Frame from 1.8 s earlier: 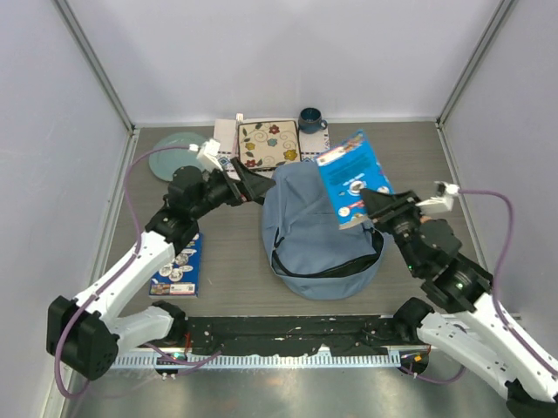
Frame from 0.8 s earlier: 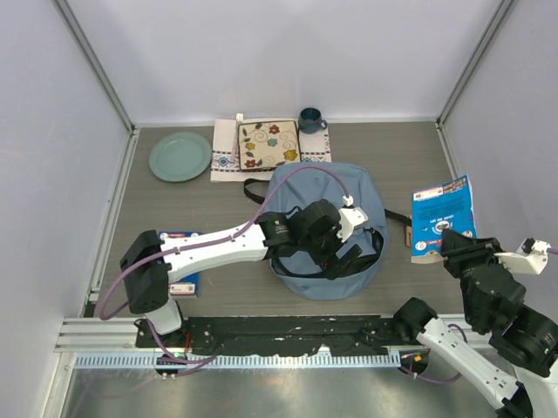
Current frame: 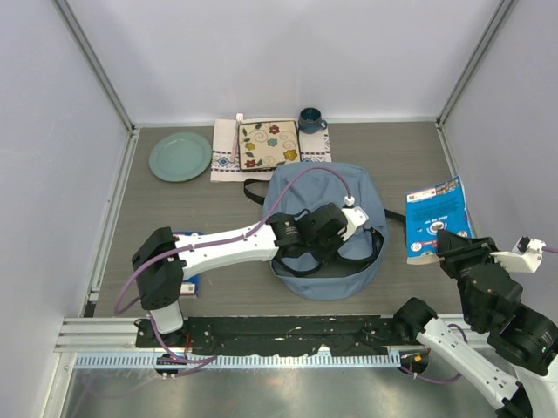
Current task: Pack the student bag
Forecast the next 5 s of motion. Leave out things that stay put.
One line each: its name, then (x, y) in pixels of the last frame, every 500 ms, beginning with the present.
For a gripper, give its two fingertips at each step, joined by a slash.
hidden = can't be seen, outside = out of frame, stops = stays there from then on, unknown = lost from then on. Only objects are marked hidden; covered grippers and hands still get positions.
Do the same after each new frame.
light blue book: (438, 220) (410, 237) (395, 263) (367, 268) (345, 247) (333, 232) (328, 233) (325, 233) (322, 229) (319, 224) hidden
robot's left gripper: (331, 251)/(332, 253) (337, 220)/(338, 221) (329, 206)/(331, 207) (329, 205)/(332, 206) (332, 203)/(334, 204) (334, 205)/(336, 206) (330, 209)/(332, 210) (329, 209)/(331, 210) (323, 200)/(325, 200) (318, 194)/(319, 195) (308, 208)/(331, 215)
robot's right gripper: (440, 230)/(445, 236) (418, 245)/(422, 249) (426, 272)/(427, 274) (374, 276)/(377, 280) (356, 250)/(357, 255) (334, 228)/(336, 234) (334, 236)/(348, 253) (332, 252)/(347, 267) (319, 237)/(335, 253) (320, 226)/(335, 238) (370, 226)/(380, 238)

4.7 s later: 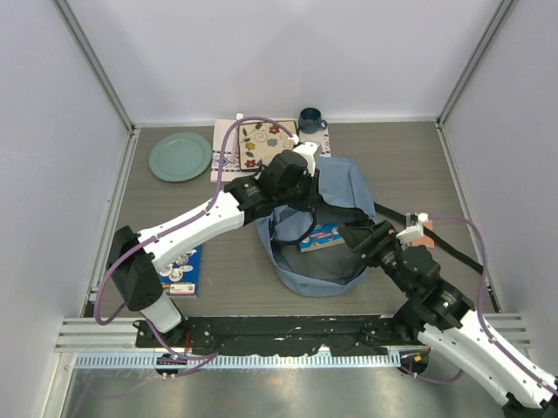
robot's left gripper: (316, 199)/(320, 200) (294, 220)/(319, 229) (214, 207)/(247, 203) (161, 236)/(191, 219) (141, 248)/(165, 224) (150, 246)/(173, 223) (154, 245)/(176, 223) (154, 244)/(176, 222) (150, 249)/(171, 225) (155, 267)/(174, 242) (159, 253)/(178, 230)
robot's right gripper: (339, 229)/(350, 238) (402, 215)/(410, 228) (325, 214)/(342, 222) (261, 241)/(281, 240) (235, 251)/(257, 246) (234, 248)/(257, 243) (241, 246)/(266, 243) (241, 242)/(266, 240) (229, 237)/(253, 234) (219, 259)/(241, 253) (212, 262)/(232, 256)

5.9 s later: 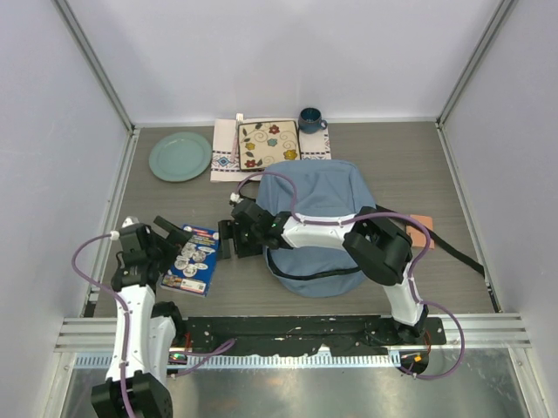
dark blue book with white pictures: (192, 260) (194, 260) (199, 260) (213, 257) (218, 255) (219, 256) (221, 254) (226, 249) (219, 244) (223, 220) (237, 205)
robot's left gripper: (175, 257)/(190, 234) (166, 261)/(184, 237) (177, 266)/(193, 242) (190, 265)/(210, 245) (195, 260)/(210, 245) (196, 264)/(216, 248) (203, 262)/(216, 252) (216, 251)/(221, 246) (211, 246)/(213, 244) (211, 222)/(213, 221) (226, 208)/(227, 207)
robot's right gripper: (217, 259)/(238, 256) (218, 262)/(238, 260) (215, 259)/(236, 258) (219, 254)/(239, 253) (225, 249)/(242, 250) (227, 249)/(243, 250) (229, 247)/(245, 248) (231, 243)/(246, 245) (231, 244)/(249, 245) (244, 226)/(260, 228) (254, 220)/(266, 222)

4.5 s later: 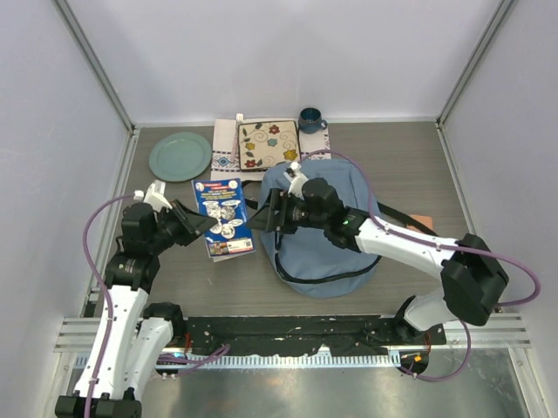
dark blue book with white pictures: (223, 218) (238, 205) (253, 212) (266, 219) (263, 220) (250, 218) (236, 212) (238, 208) (247, 201) (308, 194) (414, 187)
robot's left gripper: (213, 221)/(215, 219) (226, 208)/(227, 207) (239, 214)/(241, 212) (233, 198)/(244, 192) (253, 199)/(260, 198) (247, 198)/(250, 197) (213, 202)/(215, 198) (219, 199)/(220, 194) (222, 195)/(223, 191) (239, 199)/(253, 187) (325, 230)/(349, 245)
robot's right gripper: (246, 225)/(262, 227) (254, 220)/(266, 222) (259, 217)/(262, 217) (274, 227)/(277, 227) (272, 229)/(273, 229) (283, 220)/(297, 223) (285, 230)/(300, 237) (261, 226)/(272, 235) (259, 219)/(261, 222) (316, 211)/(321, 214) (412, 208)/(419, 213)

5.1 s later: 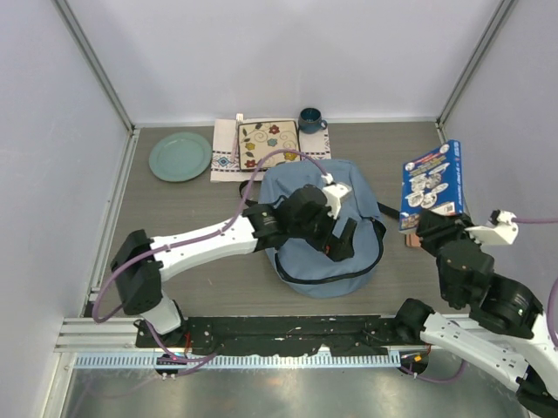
dark blue book with white pictures: (432, 186) (445, 198) (442, 200) (437, 204) (430, 213) (423, 223) (404, 236) (369, 249) (339, 248) (334, 235) (328, 222)
robot's left gripper: (329, 236)/(353, 254) (331, 260)/(351, 285) (329, 266)/(342, 285) (334, 279)/(335, 280) (334, 256)/(334, 257) (321, 199)/(321, 199) (324, 193)/(324, 193) (324, 192)/(325, 192) (322, 191)/(323, 191) (325, 198)/(326, 199) (327, 202)/(328, 202)
robot's right gripper: (421, 210)/(428, 215) (436, 221)/(443, 227) (433, 221)/(440, 227) (429, 223)/(436, 229) (429, 224)/(436, 230) (430, 237)/(435, 243) (411, 254)/(415, 259) (378, 264)/(383, 269) (347, 259)/(351, 264) (332, 239)/(335, 245) (324, 220)/(327, 226)

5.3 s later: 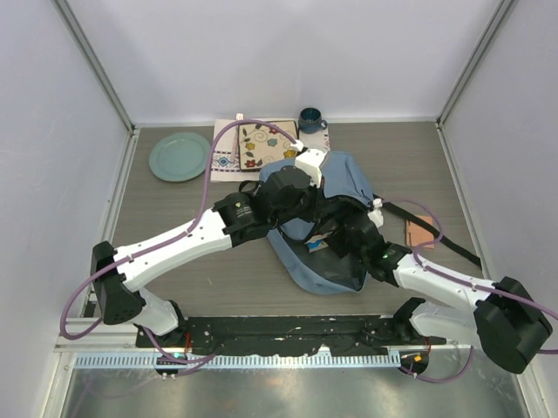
robot's left gripper: (327, 203)/(328, 203) (327, 207)/(327, 207) (343, 237)/(344, 238) (318, 245)/(345, 262) (273, 234)/(305, 244) (271, 236)/(303, 246) stops
robot's right gripper: (313, 223)/(325, 238) (337, 237)/(355, 252) (397, 226)/(413, 247) (393, 229)/(412, 249) (368, 240)/(382, 252) (374, 237)/(384, 245) (379, 250)/(388, 256) (375, 256)/(380, 259) (372, 251)/(372, 251) (367, 248)/(367, 248) (378, 258)/(379, 258)

